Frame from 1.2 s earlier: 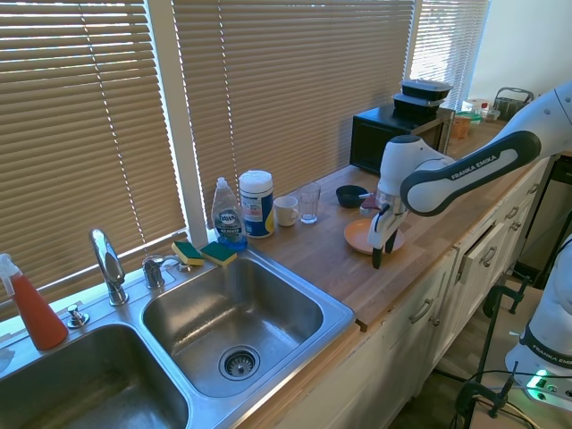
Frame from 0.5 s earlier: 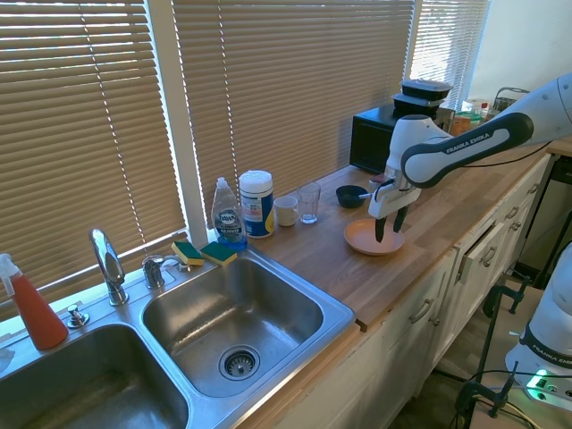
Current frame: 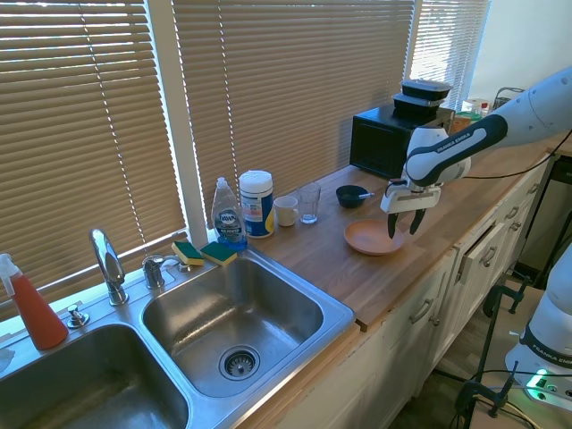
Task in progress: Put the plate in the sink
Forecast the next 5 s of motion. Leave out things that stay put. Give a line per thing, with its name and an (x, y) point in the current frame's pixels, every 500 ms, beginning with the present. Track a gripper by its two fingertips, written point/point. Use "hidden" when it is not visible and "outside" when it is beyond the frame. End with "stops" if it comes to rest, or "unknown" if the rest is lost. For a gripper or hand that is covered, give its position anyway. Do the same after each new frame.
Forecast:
orange plate: (374, 236) (374, 236) (370, 237) (365, 238) (362, 240) (344, 235) (325, 230) (295, 248) (247, 305) (237, 333) (235, 340)
gripper: (412, 231)/(392, 235) (404, 234)/(384, 235) (396, 234)/(381, 234) (390, 237)/(383, 236) (385, 235)/(384, 235) (385, 222)/(385, 222) (369, 205)/(369, 205) (317, 216)/(317, 216) (264, 273)/(264, 273) (251, 301)/(251, 301) (245, 303)/(244, 303)

